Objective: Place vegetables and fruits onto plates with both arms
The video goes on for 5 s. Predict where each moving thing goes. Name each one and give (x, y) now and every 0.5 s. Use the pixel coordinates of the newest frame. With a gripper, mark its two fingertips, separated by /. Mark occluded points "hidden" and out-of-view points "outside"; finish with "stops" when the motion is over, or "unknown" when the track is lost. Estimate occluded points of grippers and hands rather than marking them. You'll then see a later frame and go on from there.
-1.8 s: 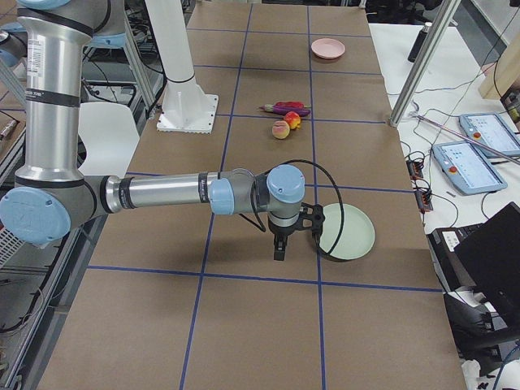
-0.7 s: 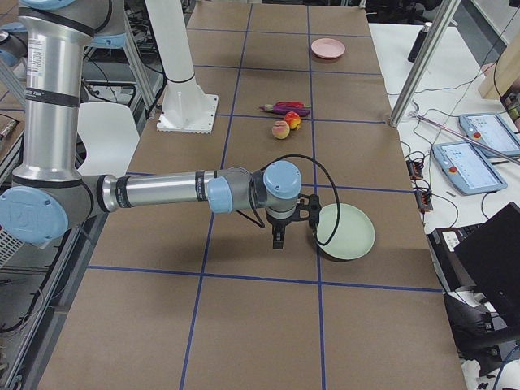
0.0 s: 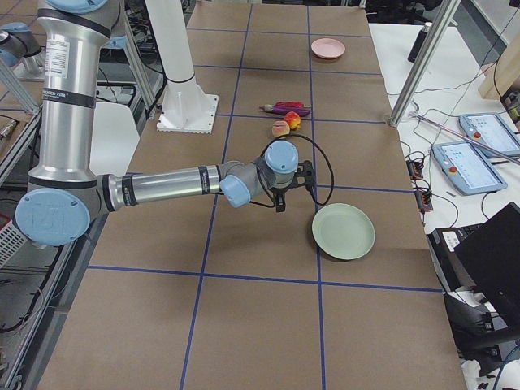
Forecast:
peach: (280, 130) (280, 130) (280, 130) (280, 130) (280, 130) (281, 130) (283, 130) (284, 130) (304, 136) (317, 157) (326, 185)
robot's left gripper: outside/(282, 4) (284, 2)/(283, 6) (286, 17)/(285, 20) (283, 37)/(285, 40) (282, 46)/(284, 51) (281, 50)/(283, 55) (280, 51)/(283, 56) (277, 64)/(280, 70) (280, 81)/(283, 88) (288, 94)/(289, 102) (289, 100)/(289, 106)
robot's right gripper: (276, 181)/(279, 205) (281, 153)/(283, 175) (279, 128)/(279, 148) (273, 117)/(273, 135) (275, 117)/(274, 134) (278, 121)/(278, 136) (280, 122)/(280, 137) (284, 123)/(283, 137) (302, 123)/(299, 139) (324, 155)/(321, 172) (334, 197)/(332, 215)

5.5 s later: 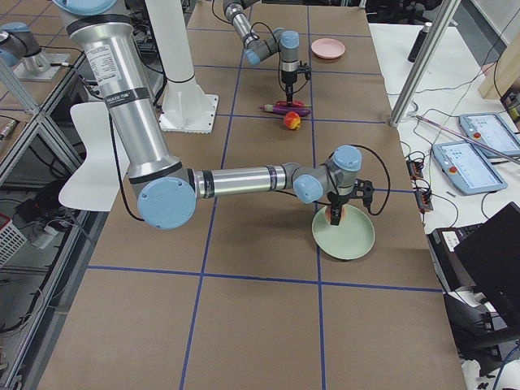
peach: (335, 214) (333, 224) (333, 232) (336, 235) (339, 238) stops
red chili pepper: (290, 105) (293, 102) (299, 94) (309, 75) (318, 55) (325, 43) (327, 46) stops
robot's left gripper: (289, 102)/(289, 107) (290, 105)/(290, 107) (298, 96)/(298, 99) (307, 72)/(309, 74) (322, 46)/(324, 48) (324, 41)/(327, 44) (327, 38)/(333, 45) stops
robot's right gripper: (334, 204)/(333, 223) (333, 212)/(332, 231) (329, 225)/(328, 245) (331, 206)/(331, 228) (320, 164)/(318, 184) (306, 136)/(302, 154) (295, 114)/(287, 130) (293, 112)/(282, 125) (295, 112)/(282, 125) stops

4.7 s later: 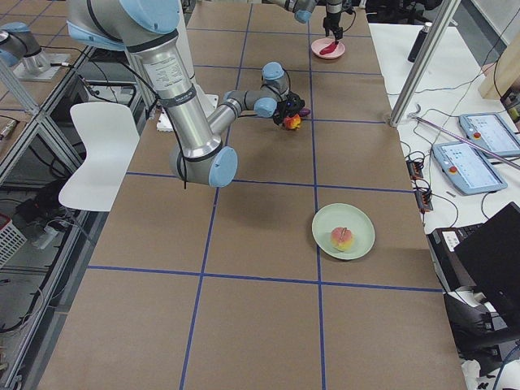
red-yellow pomegranate: (292, 120) (292, 121) (292, 121) (297, 127) (314, 144) (331, 161) (338, 181) (340, 202) (341, 223) (347, 221) (352, 220)
robot's left gripper: (327, 37)/(336, 44) (328, 37)/(336, 44) (323, 45)/(332, 51) (303, 65)/(312, 71) (293, 84)/(298, 90) (286, 98)/(290, 106) (288, 103)/(288, 113) (290, 107)/(289, 118) stops
robot's right gripper: (297, 113)/(284, 125) (298, 114)/(285, 126) (297, 115)/(285, 126) (301, 113)/(290, 124) (322, 120)/(311, 131) (336, 146)/(327, 159) (346, 186)/(341, 201) (346, 209)/(342, 225) (344, 215)/(340, 230) (341, 220)/(336, 236) (347, 207)/(342, 227)

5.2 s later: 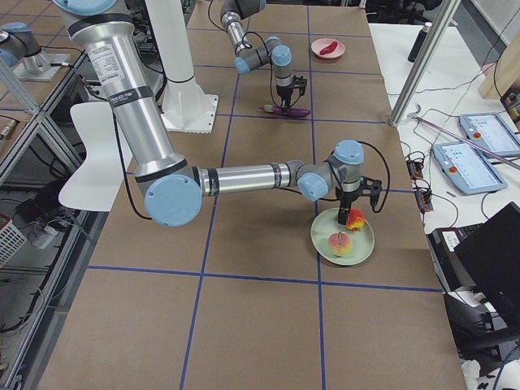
purple eggplant: (287, 110) (295, 89) (303, 72) (310, 59) (317, 46) stops
robot's left gripper: (289, 109)/(287, 115) (298, 90)/(297, 95) (304, 64)/(306, 68) (313, 45)/(317, 49) (316, 45)/(320, 48) (316, 40)/(325, 45) (320, 33)/(332, 39) (315, 25)/(323, 31) (306, 9)/(307, 17) outside/(293, 3) outside
robot's right gripper: (349, 202)/(344, 222) (351, 189)/(347, 209) (343, 191)/(337, 211) (340, 188)/(334, 209) (338, 181)/(332, 202) (337, 178)/(331, 199) (337, 177)/(331, 198) (336, 184)/(333, 206) (326, 202)/(327, 227) (297, 218)/(300, 245) (279, 221)/(284, 247)

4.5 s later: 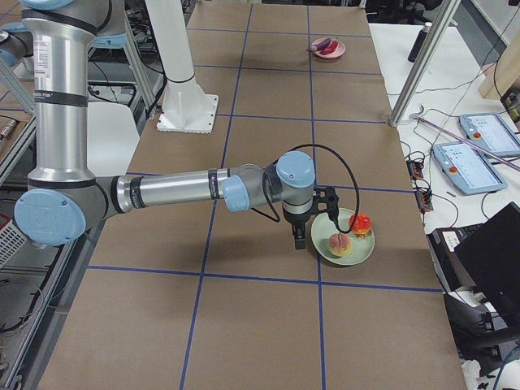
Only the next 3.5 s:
robot's left gripper: outside/(293, 3) outside outside outside stops
robot's right gripper: (297, 218)/(300, 245) (279, 221)/(284, 247) stops

